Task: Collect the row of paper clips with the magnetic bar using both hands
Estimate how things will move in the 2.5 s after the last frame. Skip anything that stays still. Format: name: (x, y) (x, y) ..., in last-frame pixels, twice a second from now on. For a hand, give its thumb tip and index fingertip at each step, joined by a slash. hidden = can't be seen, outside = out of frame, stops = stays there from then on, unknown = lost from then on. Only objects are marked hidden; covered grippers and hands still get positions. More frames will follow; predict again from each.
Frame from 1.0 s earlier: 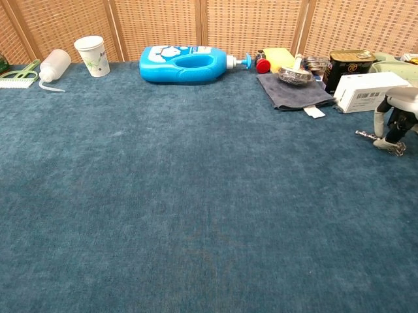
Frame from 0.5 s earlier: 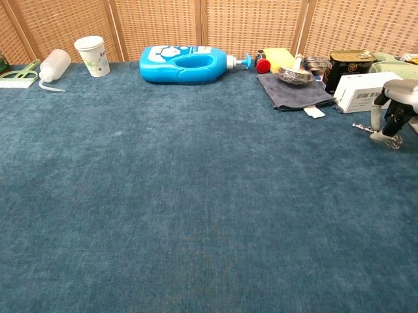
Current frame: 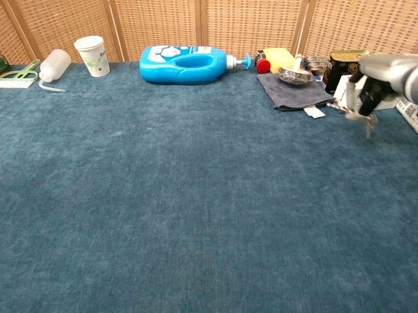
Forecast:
silver magnetic bar: (349, 111) (309, 102) (299, 118) (294, 130) stops
cluster of metal paper clips: (370, 125) (329, 113) (319, 128) (314, 136) stops
five-fingered robot hand: (347, 116)/(351, 108) (306, 107)/(309, 99) (296, 117)/(299, 108) (302, 100)/(299, 86) (338, 67)/(332, 50) outside

